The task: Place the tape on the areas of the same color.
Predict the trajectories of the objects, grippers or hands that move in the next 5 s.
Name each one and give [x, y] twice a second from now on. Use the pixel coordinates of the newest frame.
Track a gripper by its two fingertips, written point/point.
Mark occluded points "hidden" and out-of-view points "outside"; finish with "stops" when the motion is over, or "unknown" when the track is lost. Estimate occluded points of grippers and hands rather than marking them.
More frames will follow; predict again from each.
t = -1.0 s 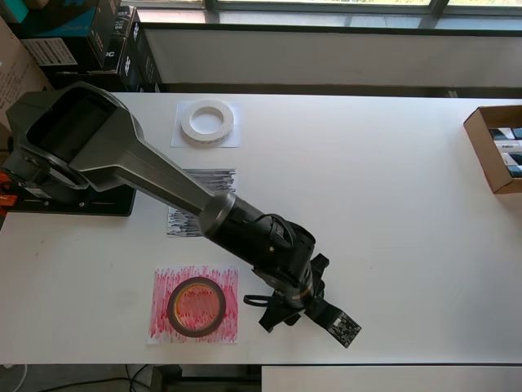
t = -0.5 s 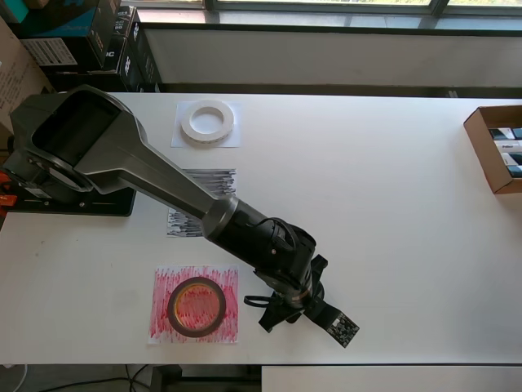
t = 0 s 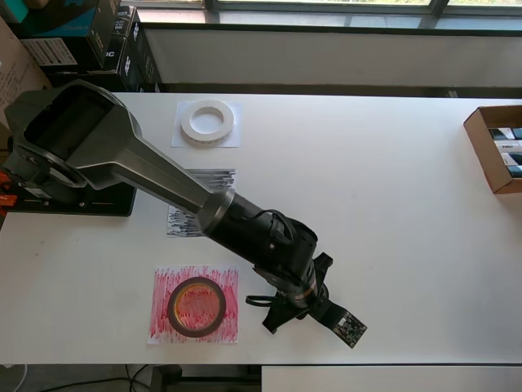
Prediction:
black tape roll: [311, 296] [329, 231] [287, 150] [248, 149] [218, 170] [213, 177] [208, 187] [205, 191] [207, 192] stops
robot's right gripper: [306, 302]/[303, 305] [327, 241]/[326, 245] [287, 158]/[288, 162] [250, 153]/[250, 156] [219, 176]/[219, 179] [213, 182]/[213, 185] [205, 194]/[205, 197] stops

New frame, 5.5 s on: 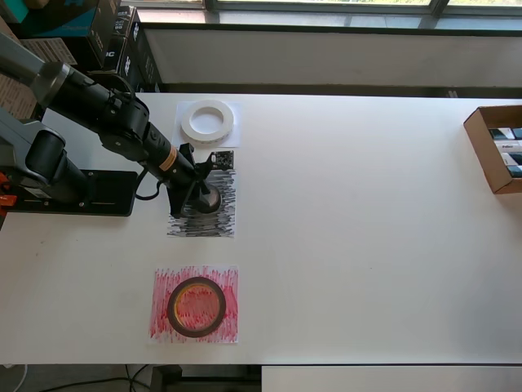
robot's right gripper: [205, 194]/[205, 201] [220, 169]/[221, 177] [238, 141]/[239, 149] [251, 107]/[253, 116] [205, 85]/[207, 93] [165, 91]/[166, 98] [149, 102]/[149, 108] [148, 98]/[148, 99] [141, 103]/[141, 103] [140, 107]/[140, 107] [139, 109]/[139, 109]

